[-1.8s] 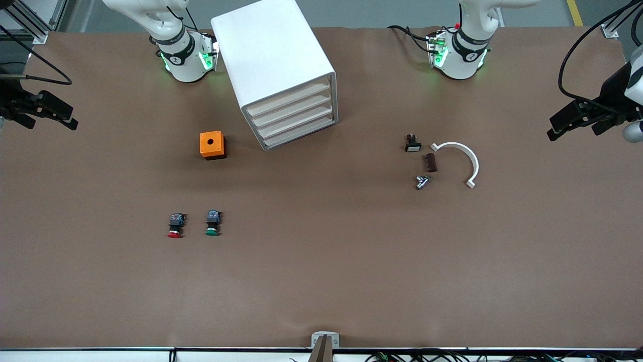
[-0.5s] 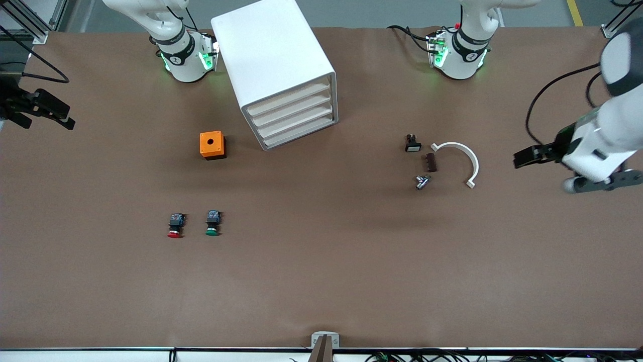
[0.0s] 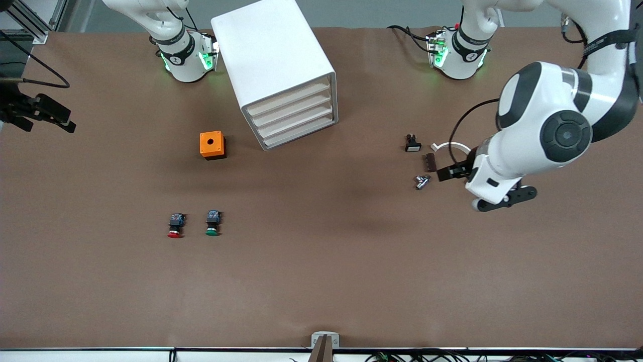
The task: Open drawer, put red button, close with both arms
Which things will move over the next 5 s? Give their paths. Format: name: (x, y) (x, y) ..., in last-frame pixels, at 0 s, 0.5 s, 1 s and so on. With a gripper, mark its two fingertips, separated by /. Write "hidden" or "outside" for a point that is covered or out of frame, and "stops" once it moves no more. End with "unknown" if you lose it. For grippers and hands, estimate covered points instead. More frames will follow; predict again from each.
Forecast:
red push button: (176, 225) (176, 225) (176, 225) (176, 225) (176, 225) (176, 225) (176, 225) (175, 225) (174, 225) (170, 221) (173, 210)
robot's left gripper: (442, 176)/(475, 167) (390, 178)/(414, 158) (353, 177)/(365, 148) (344, 153)/(351, 126) (343, 143)/(347, 119) (339, 137)/(341, 122) (327, 129)/(328, 119) (319, 120)/(319, 111) (308, 109)/(308, 100) (304, 102)/(304, 98) (303, 101)/(303, 99)
robot's right gripper: (33, 128)/(73, 129) (56, 158)/(92, 160) (86, 194)/(118, 196) (127, 215)/(155, 217) (150, 220)/(176, 222) (164, 219)/(189, 221) (165, 218)/(190, 220) (167, 218)/(189, 220) (174, 219)/(185, 221) (168, 214)/(179, 216) (172, 200)/(183, 204)

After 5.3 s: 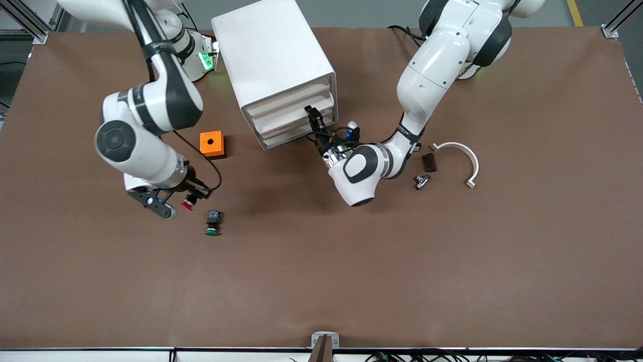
red push button: (191, 199) (231, 180) (256, 164) (282, 149) (304, 135) (313, 133) (317, 132) (318, 133) (318, 133) (318, 133) hidden
white cabinet drawer: (276, 78) (286, 97) (289, 104) (292, 110) (294, 115) stops
robot's left gripper: (306, 107)/(306, 105) (318, 127)/(318, 126) (327, 142)/(327, 141) (330, 156)/(331, 146) (343, 184)/(353, 160) (356, 194)/(374, 170) (377, 218)/(397, 196) (378, 227)/(402, 208) (361, 221)/(388, 205) (334, 204)/(360, 190) (318, 188)/(345, 175)
robot's right gripper: (197, 186)/(208, 193) (238, 168)/(247, 177) (268, 153)/(276, 162) (296, 135)/(304, 144) (309, 128)/(317, 137) (317, 125)/(325, 134) (320, 124)/(329, 134) (306, 123)/(327, 143) (247, 139)/(275, 156) (159, 156)/(193, 164) (85, 161)/(120, 164)

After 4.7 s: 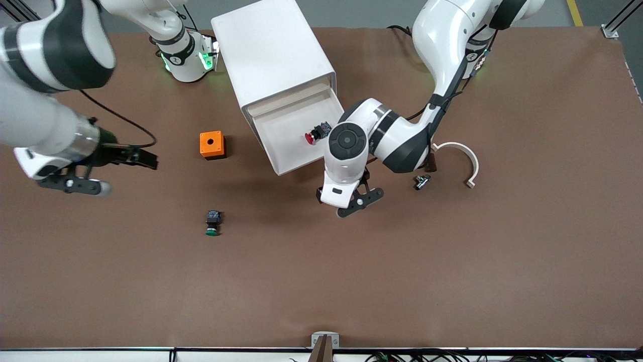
white cabinet drawer: (294, 115) (294, 115) (289, 103) (283, 91) (278, 82) (275, 75) stops
robot's left gripper: (328, 198)/(354, 184) (310, 179)/(337, 168) (297, 162)/(323, 152) (287, 147)/(312, 137) (278, 133)/(302, 121) (275, 128)/(298, 115) (282, 142)/(306, 130) (337, 172)/(364, 155) (418, 179)/(448, 163) (469, 183)/(502, 171) (522, 172)/(558, 165)
robot's right gripper: (119, 161)/(154, 165) (68, 160)/(103, 162) (37, 158)/(75, 160) (29, 160)/(67, 162) (37, 160)/(77, 160) (23, 152)/(63, 154) (18, 139)/(59, 140) (27, 128)/(67, 129) (28, 126)/(68, 127) (30, 125)/(70, 126) (31, 121)/(70, 121)

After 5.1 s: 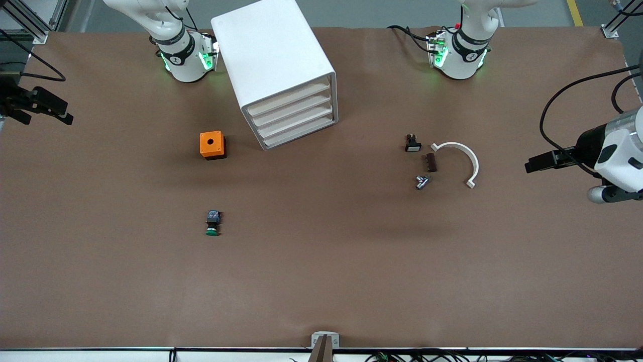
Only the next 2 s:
robot's left gripper: (528, 168)/(564, 162) (534, 154)/(569, 149) (538, 147)/(574, 142) (551, 143)/(589, 138) (555, 142)/(594, 137)

